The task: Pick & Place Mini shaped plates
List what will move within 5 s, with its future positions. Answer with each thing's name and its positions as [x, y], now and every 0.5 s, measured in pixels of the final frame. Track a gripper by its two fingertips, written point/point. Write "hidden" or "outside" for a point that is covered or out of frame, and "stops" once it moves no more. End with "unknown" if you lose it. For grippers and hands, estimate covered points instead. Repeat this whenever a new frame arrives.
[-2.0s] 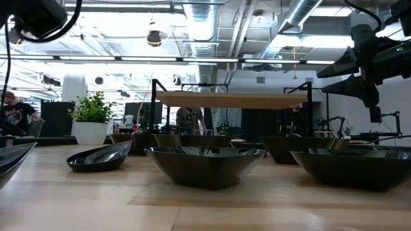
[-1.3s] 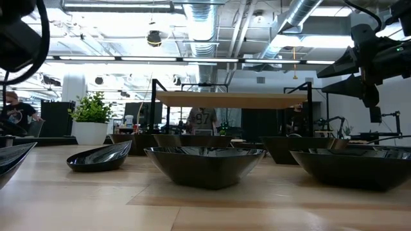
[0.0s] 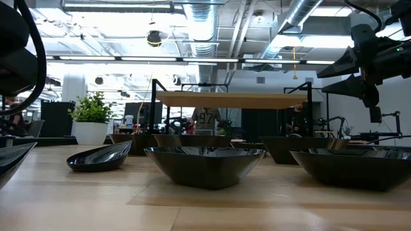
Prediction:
black mini teardrop plate: hidden hidden hidden hidden hidden hidden hidden hidden [191, 50] [188, 72] [185, 82]
robot's left gripper: outside outside outside outside outside outside [176, 20]/[176, 20] [186, 32]/[186, 32] [188, 50]/[188, 50] [186, 73]/[186, 73] [182, 84]/[182, 84]

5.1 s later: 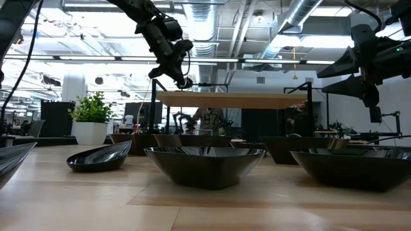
robot's left gripper: [182, 84]/[182, 84] [181, 85]/[181, 85] [181, 89]/[181, 89] [183, 86]/[183, 86] [179, 82]/[179, 82] [180, 81]/[180, 81] [181, 84]/[181, 84] [182, 88]/[182, 88] [181, 91]/[183, 89] [185, 86]/[187, 84] [203, 81]/[205, 79]

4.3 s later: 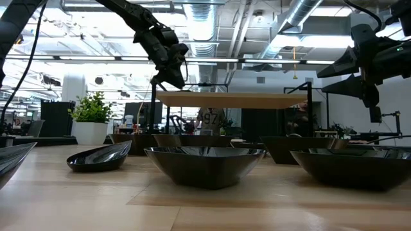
robot's left gripper: [181, 89]/[183, 87] [203, 78]/[204, 76] [204, 91]/[206, 89] [200, 95]/[203, 94] [196, 97]/[198, 96] [190, 64]/[193, 62] [162, 31]/[166, 26] [122, 52]/[129, 46] [99, 89]/[108, 82] [94, 134]/[117, 117] [87, 158]/[111, 144]

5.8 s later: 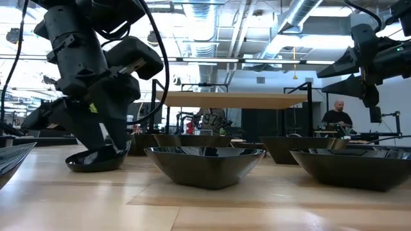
black mini teardrop plate: [99, 158] [102, 153] [105, 148] [109, 47] [171, 16] [184, 51] [186, 73] [184, 83] [186, 85] stops
robot's left gripper: [103, 159]/[119, 150] [102, 158]/[114, 151] [109, 153]/[109, 153] [113, 63]/[114, 63] [175, 19]/[175, 19] [183, 55]/[183, 55] [180, 79]/[180, 79] [181, 84]/[181, 84] stops

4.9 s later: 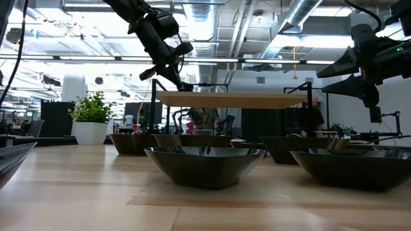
robot's left gripper: [180, 87]/[180, 87] [180, 89]/[180, 89] [180, 89]/[182, 88] [180, 83]/[184, 81] [188, 51]/[192, 47] [203, 71]/[207, 69] [201, 88]/[205, 86] [197, 91]/[200, 89] [199, 87]/[202, 86] [194, 90]/[198, 89] [191, 58]/[195, 56]

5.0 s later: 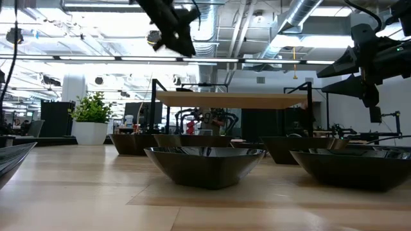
robot's left gripper: [191, 58]/[195, 56] [182, 79]/[186, 78] [182, 88]/[185, 87] [180, 89]/[183, 88] [179, 90]/[183, 89] [176, 64]/[180, 62] [120, 26]/[128, 19] [33, 48]/[51, 36] outside outside outside

